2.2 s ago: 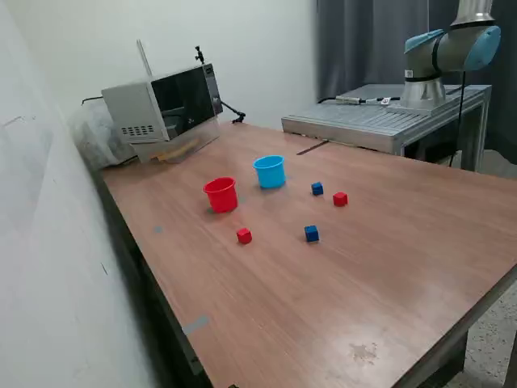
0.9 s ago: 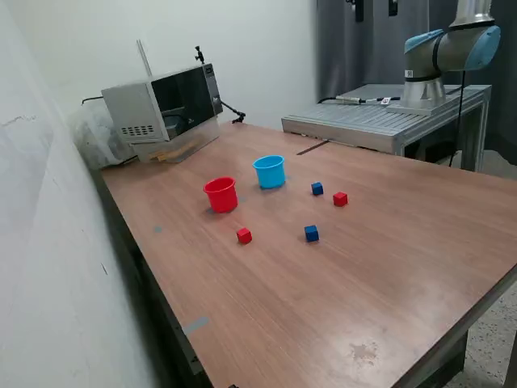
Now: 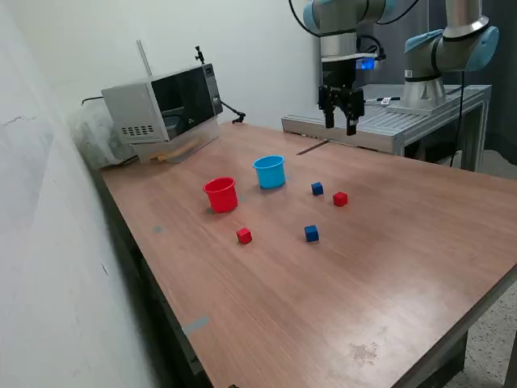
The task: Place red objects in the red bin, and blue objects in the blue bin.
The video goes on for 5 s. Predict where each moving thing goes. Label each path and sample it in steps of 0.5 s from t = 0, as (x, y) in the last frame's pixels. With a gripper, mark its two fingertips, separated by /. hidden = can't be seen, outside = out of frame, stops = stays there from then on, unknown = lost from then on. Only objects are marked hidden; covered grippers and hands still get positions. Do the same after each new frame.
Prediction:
blue cube: (317, 188) (317, 188) (317, 188) (317, 188) (317, 185) (312, 170) (307, 154) hidden hidden hidden hidden
gripper: (331, 129)/(350, 136) (318, 156)/(333, 166) (314, 168)/(327, 179) (312, 172)/(324, 184) (317, 183)/(322, 188) (317, 187)/(317, 187) (311, 157)/(311, 157) (298, 141)/(298, 141) (269, 147)/(269, 147) (268, 151)/(268, 151) (266, 136)/(270, 145)

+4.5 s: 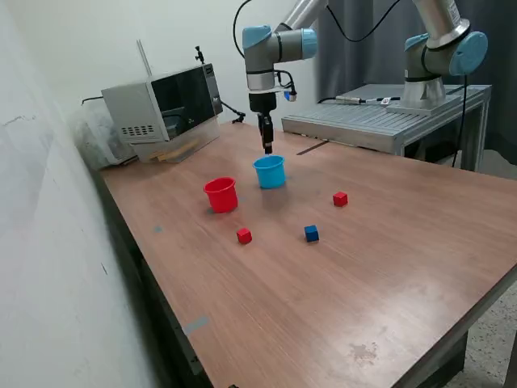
gripper: (268, 151)/(268, 151) (266, 136)/(270, 145) (296, 87)/(313, 90) (332, 56)/(360, 54) (330, 67)/(358, 64) (321, 165)/(340, 178) (313, 200)/(329, 219) (302, 212)/(314, 231) (294, 213)/(304, 233) (301, 216)/(313, 236) (310, 231)/(310, 231)

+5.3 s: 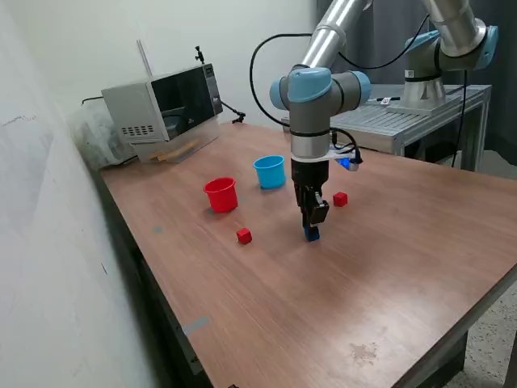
blue cube: (312, 233) (312, 189) (297, 150) (282, 147) (269, 145) hidden hidden hidden hidden hidden hidden
gripper: (311, 231)/(311, 231) (312, 188)/(312, 188) (298, 149)/(298, 149) (272, 143)/(272, 143) (268, 143)/(268, 143) (268, 137)/(269, 144) (272, 113)/(279, 121) (319, 58)/(342, 59) (358, 46)/(392, 43) (358, 118)/(391, 122) (334, 170)/(358, 180)

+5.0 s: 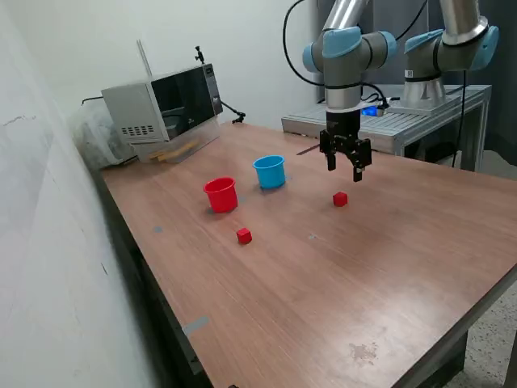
red cube: (340, 199) (340, 199) (340, 199) (340, 198) (338, 175) (333, 122) (305, 109) (234, 138) hidden hidden hidden
gripper: (334, 170)/(358, 180) (331, 179)/(354, 190) (331, 185)/(356, 196) (343, 197)/(343, 197) (338, 178)/(338, 178) (336, 120)/(336, 120) (306, 107)/(306, 107) (236, 137)/(236, 137) (218, 161)/(218, 161) (218, 158)/(223, 164) (224, 124)/(235, 131)

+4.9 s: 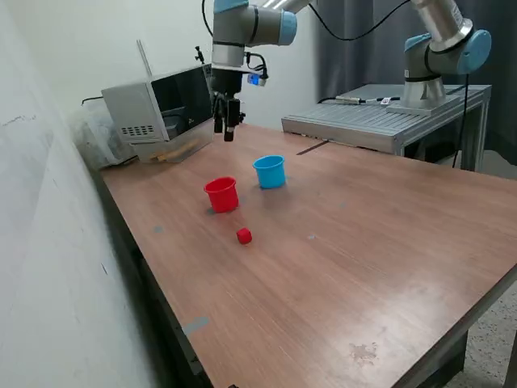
red cube: (244, 236) (244, 236) (244, 236) (244, 236) (244, 236) (244, 236) (244, 236) (244, 236) (244, 236) (243, 234) (245, 191)
gripper: (219, 132)/(229, 140) (260, 103)/(282, 107) (283, 103)/(312, 106) (271, 143)/(298, 149) (253, 193)/(277, 203) (244, 208)/(265, 220) (239, 218)/(259, 231) (234, 222)/(252, 235) (241, 235)/(241, 235) (242, 232)/(242, 232) (248, 186)/(248, 186)

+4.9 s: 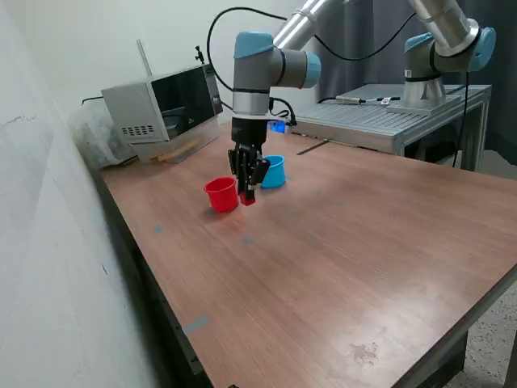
red cube: (247, 197) (237, 167) (224, 161) hidden hidden hidden hidden hidden hidden hidden hidden
gripper: (246, 196)/(246, 196) (244, 160)/(244, 160) (218, 157)/(218, 157) (217, 171)/(217, 171) (215, 164)/(223, 173) (233, 139)/(246, 147) (282, 81)/(303, 82) (338, 30)/(366, 27) (386, 13)/(419, 9) (391, 15)/(424, 11) (385, 18)/(415, 14)

